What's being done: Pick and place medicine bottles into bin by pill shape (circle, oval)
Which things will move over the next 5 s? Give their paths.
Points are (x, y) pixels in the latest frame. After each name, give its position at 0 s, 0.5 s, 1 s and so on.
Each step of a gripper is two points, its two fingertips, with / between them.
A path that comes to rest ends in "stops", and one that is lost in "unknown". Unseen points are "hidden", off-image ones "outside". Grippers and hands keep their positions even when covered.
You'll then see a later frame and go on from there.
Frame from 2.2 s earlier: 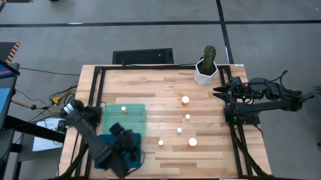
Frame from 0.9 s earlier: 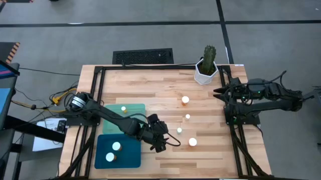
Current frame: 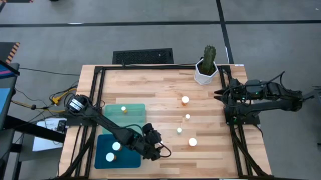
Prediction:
small pinkish bottle with white cap: (160, 143) hidden hidden hidden hidden (162, 143) (156, 133) (149, 125) (142, 118) (135, 111) (136, 112)
robot's left gripper: (161, 135)/(165, 145) (162, 136)/(165, 147) (161, 138)/(164, 148) (160, 139)/(162, 147) (161, 141)/(162, 145) (162, 140)/(163, 144) (158, 131)/(160, 134) (132, 113)/(135, 116) (130, 112)/(134, 114) (133, 109)/(136, 111) (134, 110)/(137, 112)

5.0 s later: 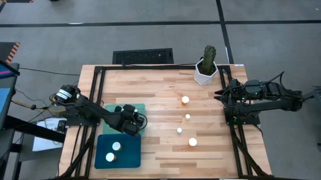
robot's left gripper: (134, 110)/(137, 112) (134, 111)/(138, 112) (133, 110)/(139, 113) (135, 110)/(141, 113) (134, 109)/(140, 113) (135, 110)/(141, 114) (145, 107)/(152, 112) (172, 111)/(177, 119) (185, 124)/(188, 132) (181, 125)/(184, 132) (178, 125)/(182, 132)

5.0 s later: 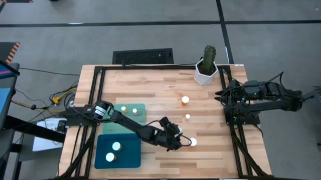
small greenish bottle with white cap: (179, 131) (179, 131) (180, 131) (180, 131) (175, 123) (159, 118) (140, 119) (125, 120) stops
robot's left gripper: (178, 125)/(182, 132) (179, 126)/(182, 132) (180, 129)/(182, 133) (180, 129)/(182, 132) (176, 119)/(178, 123) (160, 113)/(162, 116) (135, 114)/(138, 117) (123, 116)/(126, 117) (119, 112)/(122, 113) (124, 117)/(127, 118) (125, 116)/(128, 118)

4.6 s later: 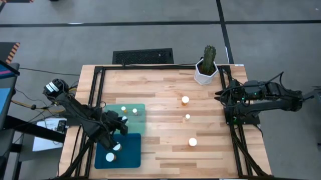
robot's left gripper: (124, 117)/(127, 119) (125, 115)/(128, 117) (127, 111)/(129, 114) (129, 114)/(131, 116) (128, 115)/(131, 117) (128, 116)/(131, 118) (128, 115)/(131, 117) (126, 115)/(131, 119) (127, 117)/(133, 121) (124, 115)/(131, 120) (133, 116)/(141, 121)

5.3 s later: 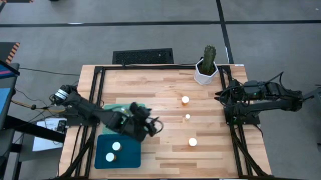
robot's left gripper: (153, 109)/(159, 116) (175, 98)/(179, 107) (190, 108)/(193, 117) (190, 109)/(193, 118) (188, 111)/(191, 120) (187, 113)/(190, 121) (188, 114)/(189, 120) (188, 115)/(189, 119) (181, 114)/(182, 118) (153, 112)/(155, 116) (124, 115)/(128, 118)

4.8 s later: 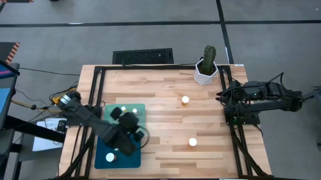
robot's left gripper: (134, 115)/(137, 118) (114, 112)/(118, 114) (117, 112)/(120, 114) (117, 113)/(120, 114) (117, 113)/(120, 115) (115, 115)/(119, 117) (115, 115)/(119, 117) stops

